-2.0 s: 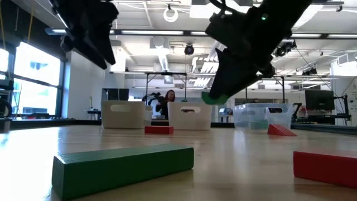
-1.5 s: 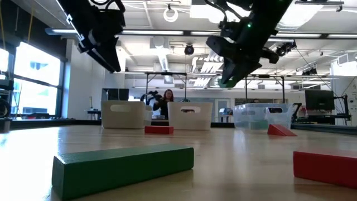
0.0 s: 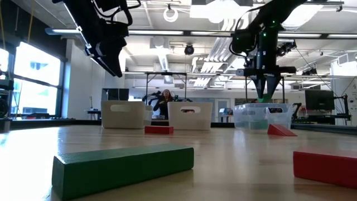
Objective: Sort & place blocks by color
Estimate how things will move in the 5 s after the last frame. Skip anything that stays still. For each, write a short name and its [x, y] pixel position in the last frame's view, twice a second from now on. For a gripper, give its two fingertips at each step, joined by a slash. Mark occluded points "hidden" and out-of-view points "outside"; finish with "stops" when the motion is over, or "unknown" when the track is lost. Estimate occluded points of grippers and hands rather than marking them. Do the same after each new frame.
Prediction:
green half-round block: [264, 99] [269, 109] [267, 117] [269, 126] stops
robot's left gripper: [115, 74]/[121, 76] [117, 74]/[122, 75] [117, 74]/[122, 75] [116, 75]/[121, 76] [115, 75]/[120, 76] [117, 76]/[120, 77] [118, 76]/[121, 77] [118, 76]/[122, 76] [118, 77]/[123, 76] [114, 75]/[119, 68] [109, 72]/[114, 63]
robot's right gripper: [262, 98]/[267, 98] [265, 107]/[271, 107] [259, 109]/[266, 109] [256, 104]/[267, 103] [244, 83]/[256, 85] [253, 69]/[269, 75] [299, 63]/[319, 69] [355, 64]/outside outside outside outside

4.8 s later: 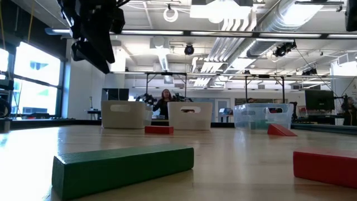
long plain wooden plank: hidden hidden hidden hidden hidden [322, 50] [254, 47] [189, 46] [177, 47] [175, 47] [172, 47]
robot's left gripper: [110, 73]/[115, 64] [108, 71]/[113, 62] [108, 71]/[114, 62] [109, 71]/[114, 63] [115, 69]/[120, 62] [139, 56]/[141, 48] [144, 56]/[143, 47] [145, 58]/[143, 50] [147, 58]/[144, 49] [158, 45]/[156, 35] [163, 36]/[162, 27]
robot's right gripper: outside outside outside outside outside outside [229, 41]/[227, 46] [171, 38]/[174, 42] [166, 37]/[170, 40] [169, 42]/[171, 45] [165, 39]/[167, 42]

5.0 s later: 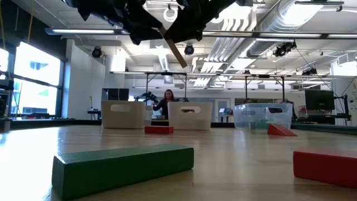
long plain wooden plank: [172, 47] [171, 46] [166, 53] [151, 71] [131, 91] [124, 99] [124, 101] [123, 101] [116, 107] [114, 109] [114, 109]
robot's left gripper: [163, 36]/[162, 27] [164, 32]/[163, 24] [164, 30]/[164, 27] [150, 56]/[151, 55] [130, 72]/[131, 73] [127, 86]/[129, 86] [124, 87]/[128, 87] [129, 83]/[134, 83] [129, 71]/[134, 71] [116, 76]/[121, 76] [117, 64]/[122, 62]
robot's right gripper: [165, 39]/[167, 42] [162, 35]/[164, 38] [162, 34]/[164, 39] [172, 49]/[177, 54] [196, 67]/[203, 72] [216, 73]/[228, 78] [237, 78]/[250, 78] [238, 78]/[251, 79] [238, 78]/[251, 79] [238, 78]/[251, 79] [256, 87]/[267, 84]

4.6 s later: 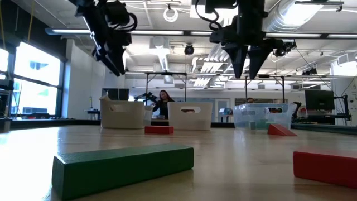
red triangular block: [279, 131] [279, 131] [279, 131] [279, 131] [279, 131] [279, 131] [279, 131] [282, 131] [239, 104] [208, 80] [196, 73]
robot's left gripper: [118, 75]/[122, 73] [117, 62]/[122, 60] [117, 61]/[121, 58] [116, 61]/[121, 59] [116, 61]/[121, 59] [116, 61]/[121, 59] [116, 61]/[121, 59] [119, 59]/[124, 57] [123, 58]/[129, 56] [122, 59]/[129, 56] [112, 67]/[119, 64]
robot's right gripper: [239, 79]/[251, 79] [268, 95]/[278, 90] [280, 113]/[290, 108] [275, 105]/[285, 102] [270, 116]/[284, 118] [267, 118]/[280, 118] [272, 130]/[286, 132] [276, 135]/[283, 136] [222, 101]/[227, 105] [200, 77]/[204, 81] [191, 59]/[195, 62]

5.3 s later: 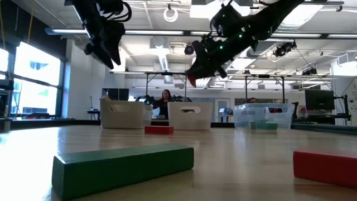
red triangular block: [192, 80] [195, 94] hidden hidden hidden hidden hidden hidden hidden hidden hidden
robot's left gripper: [112, 67]/[118, 64] [112, 67]/[118, 64] [111, 66]/[116, 62] [113, 65]/[117, 60] [94, 65]/[95, 59] [61, 55]/[51, 43] [3, 27]/outside outside outside outside outside
robot's right gripper: [187, 75]/[191, 77] [191, 93]/[194, 95] [191, 93]/[196, 96] [187, 88]/[194, 93] [179, 75]/[186, 83] [170, 65]/[179, 76] [163, 47]/[175, 63] [163, 38]/[177, 56] [164, 34]/[178, 53] [167, 23]/[181, 46] [171, 15]/[185, 41]

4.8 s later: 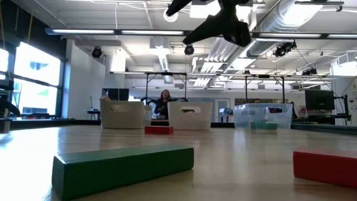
short plain wooden block: hidden hidden hidden hidden [100, 73] [127, 80] [131, 85] [133, 94] hidden hidden hidden
robot's left gripper: outside outside outside [32, 74]/[18, 71] [103, 83]/[101, 83] [129, 84]/[130, 84] [131, 84]/[134, 83] [128, 96]/[131, 95] [126, 101]/[132, 99] [129, 95]/[136, 92] [133, 63]/[139, 56]
robot's right gripper: [169, 17]/[183, 42] [171, 15]/[186, 40] [187, 16]/[203, 44] [269, 51]/[279, 72] outside/[351, 81] outside/[344, 83] [339, 79]/[320, 82] [335, 81]/[316, 82] outside/[354, 85] outside outside

